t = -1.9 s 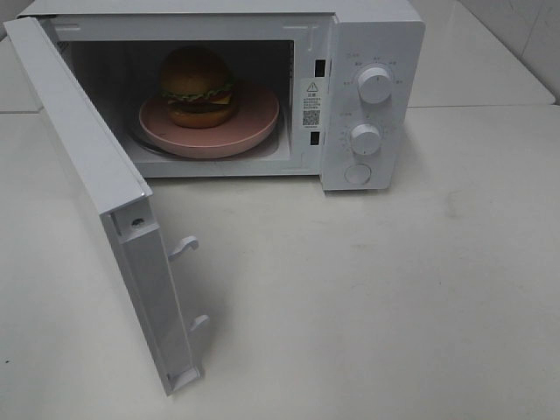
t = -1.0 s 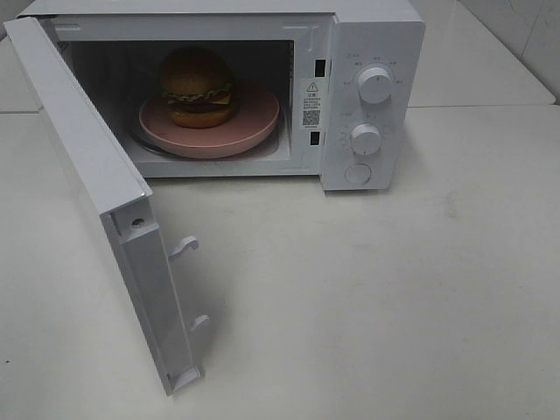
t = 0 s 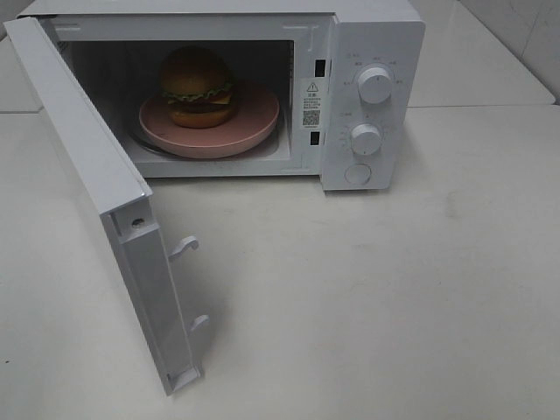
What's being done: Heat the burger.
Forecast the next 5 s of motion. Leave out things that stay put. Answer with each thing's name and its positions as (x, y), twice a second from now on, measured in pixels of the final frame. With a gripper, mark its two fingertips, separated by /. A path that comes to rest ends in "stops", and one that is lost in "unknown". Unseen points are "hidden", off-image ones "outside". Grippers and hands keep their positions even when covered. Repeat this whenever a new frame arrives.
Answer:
white microwave door: (95, 189) (95, 189) (95, 189) (95, 189) (95, 189) (95, 189) (124, 164) (160, 133) (183, 113) (184, 110) (185, 108)
left gripper: outside outside outside outside outside (4, 174)/(2, 164) (64, 149)/(61, 140) (139, 118)/(134, 111) (200, 97)/(195, 92) (240, 91)/(235, 86) (269, 96)/(262, 91)

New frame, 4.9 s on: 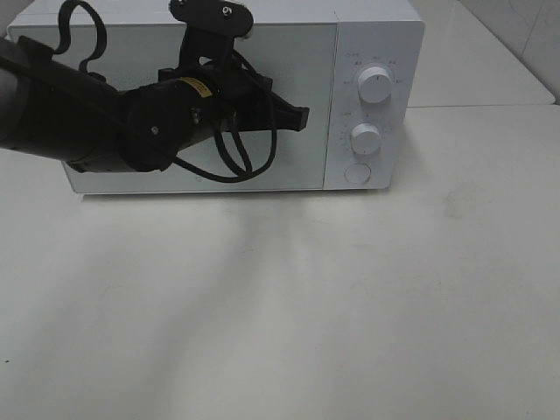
left gripper: (270, 87)/(265, 83) (264, 120)/(252, 113) (230, 166)/(220, 157) (144, 240)/(147, 228) (65, 258)/(76, 244) outside outside outside outside outside outside

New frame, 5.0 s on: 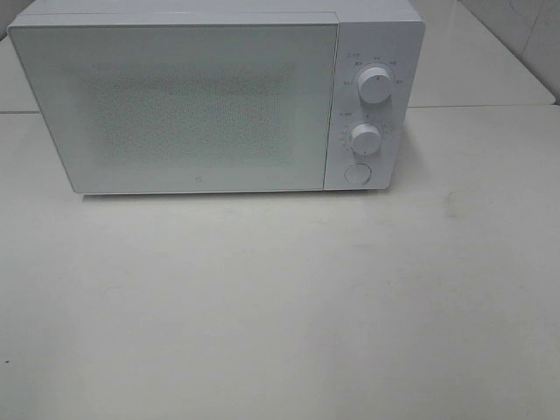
right gripper: outside outside outside outside outside outside outside outside (539, 94)/(558, 94) (523, 89)/(557, 91) (461, 118)/(527, 117)

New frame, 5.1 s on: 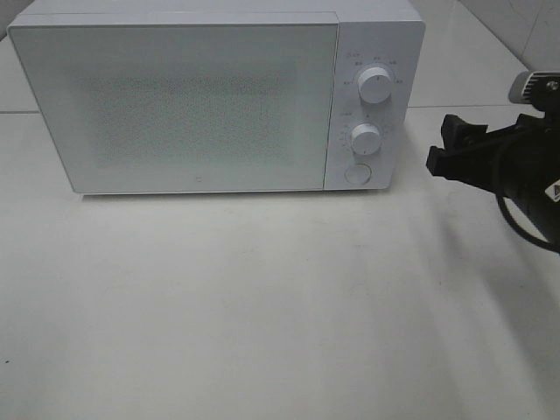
right gripper: (447, 125)/(520, 124) (390, 140)/(462, 140) (356, 140)/(427, 140) (341, 134)/(409, 133) (343, 141)/(400, 140) (345, 145)/(391, 143) (348, 143)/(385, 141) (351, 140)/(381, 142) (352, 135)/(379, 146) (358, 130)/(375, 150) (365, 127)/(368, 153)

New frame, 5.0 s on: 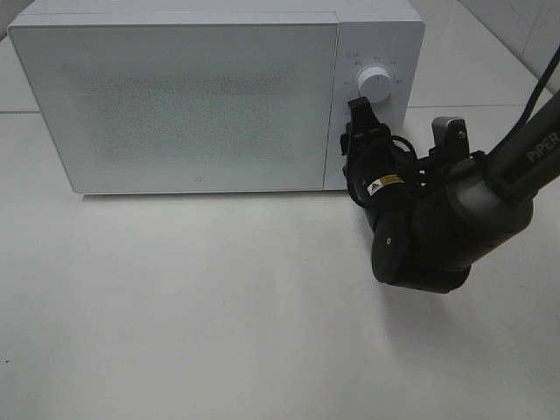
right gripper: (365, 127)/(368, 153) (367, 126)/(364, 154) (367, 125)/(364, 155) (369, 124)/(364, 162) (371, 136)/(373, 181) (366, 155)/(372, 198) (355, 208)/(364, 202) (383, 244)/(385, 223) (450, 276)/(440, 256) (517, 309)/(501, 283) outside

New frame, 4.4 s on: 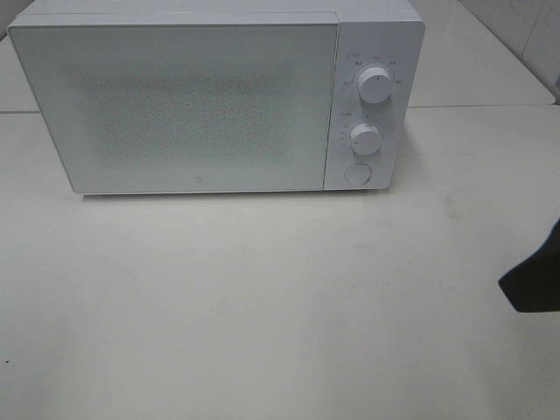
right gripper: (517, 309)/(501, 283) outside outside outside outside outside outside (530, 54)/(558, 52) (481, 90)/(536, 83) (428, 132)/(504, 127) (382, 180)/(461, 178)

